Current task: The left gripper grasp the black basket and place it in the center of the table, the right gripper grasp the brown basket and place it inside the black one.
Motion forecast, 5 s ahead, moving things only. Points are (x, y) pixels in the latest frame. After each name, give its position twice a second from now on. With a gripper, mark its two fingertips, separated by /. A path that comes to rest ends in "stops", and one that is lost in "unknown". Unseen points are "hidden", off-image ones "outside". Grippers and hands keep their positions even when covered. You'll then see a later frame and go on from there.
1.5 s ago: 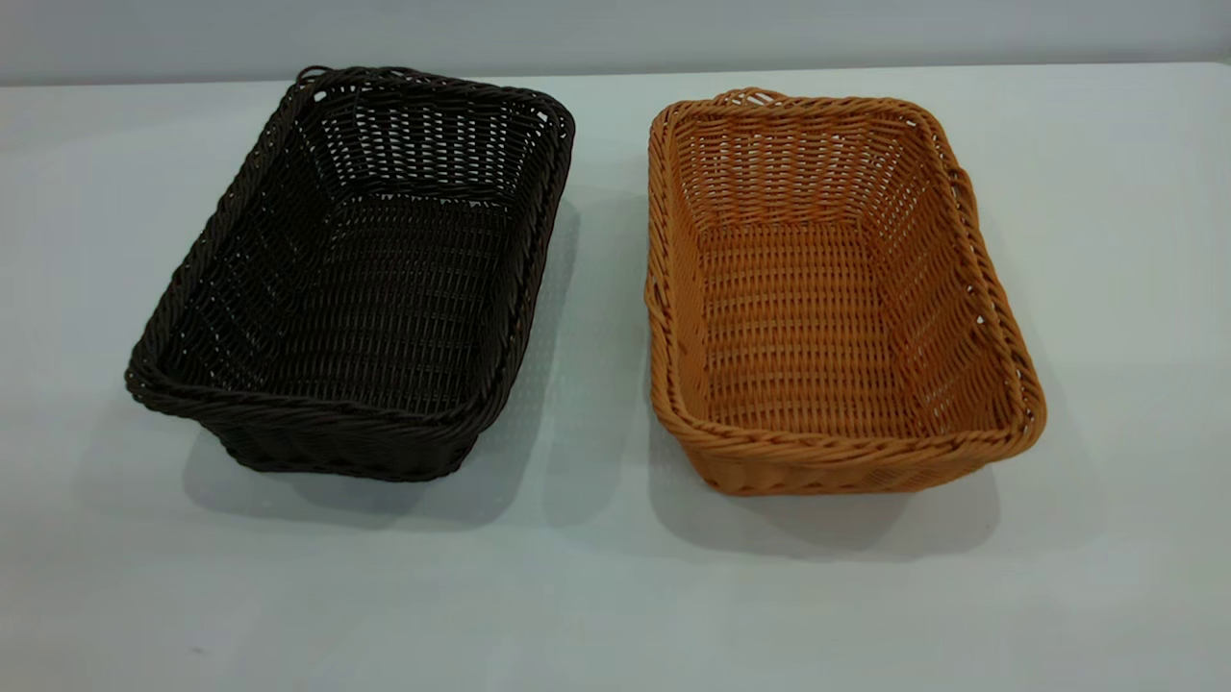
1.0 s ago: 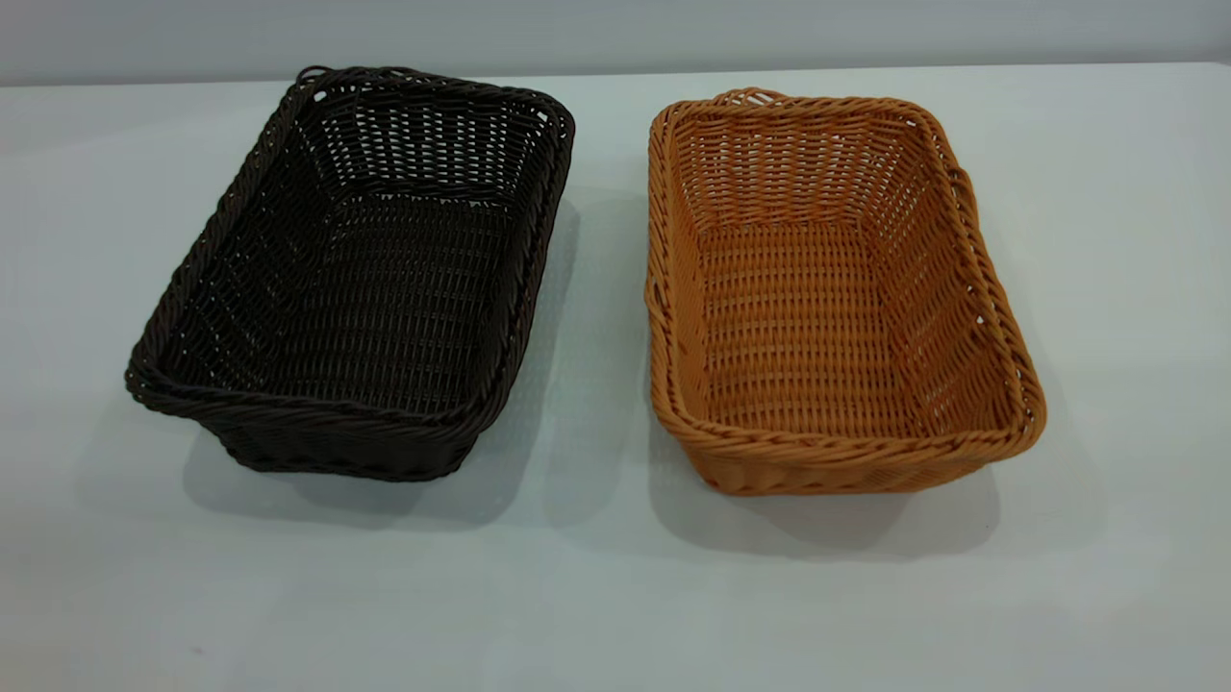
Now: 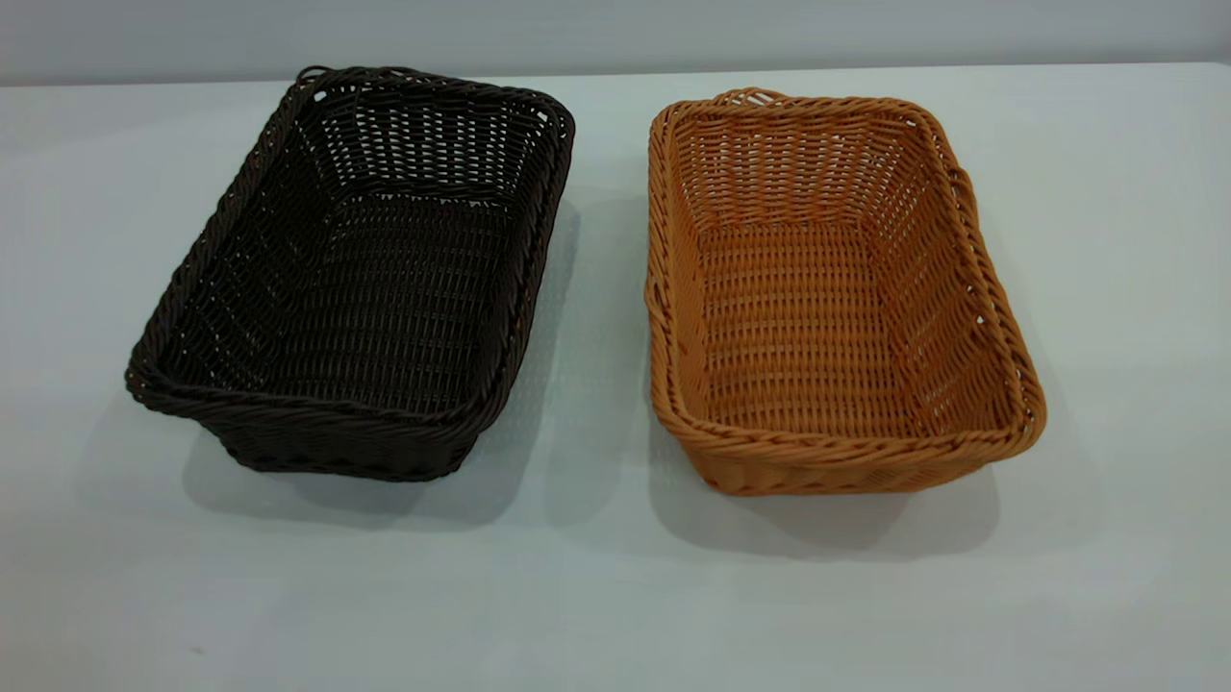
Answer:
black wicker basket: (358, 273) (358, 273) (358, 273) (358, 273) (358, 273) (358, 273) (358, 273) (358, 273) (362, 274) (392, 274) (500, 285)
brown wicker basket: (835, 294) (835, 294) (835, 294) (835, 294) (835, 294) (835, 294) (833, 287) (833, 284) (822, 271) (807, 161) (820, 33)
robot's left gripper: outside outside outside outside outside outside outside (128, 190)/(206, 189) (248, 310)/(295, 311) (266, 309)/(276, 310) (428, 219)/(433, 227)
robot's right gripper: outside outside outside (955, 305)/(1044, 387) (752, 353)/(802, 466) (727, 414)/(768, 512) (750, 420)/(786, 501) (767, 419)/(806, 499) (776, 432)/(806, 492) (867, 345)/(873, 356) (955, 79)/(962, 90)

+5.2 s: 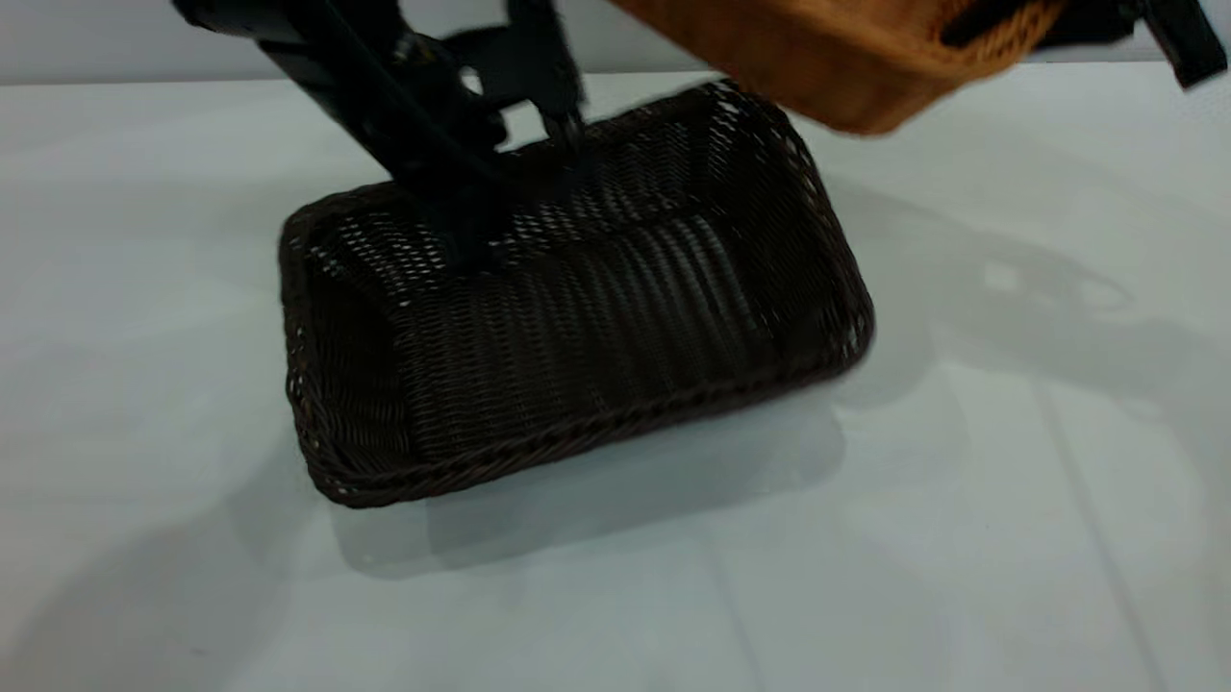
black wicker basket: (571, 296) (570, 322) (583, 301) (592, 286) (591, 286) (591, 286) (595, 288) (605, 293) stops
brown wicker basket: (823, 15) (846, 8) (849, 5) (850, 4) hidden (576, 124) (591, 233) (604, 237) stops
robot's left gripper: (503, 223)/(505, 232) (538, 235)/(538, 245) (555, 205)/(556, 232) (556, 119)/(563, 180) outside outside outside outside outside outside outside
robot's right gripper: (948, 39)/(955, 50) outside outside outside outside (775, 193)/(787, 200) (796, 260)/(821, 269) (774, 246)/(855, 275) (831, 134)/(908, 151) outside outside

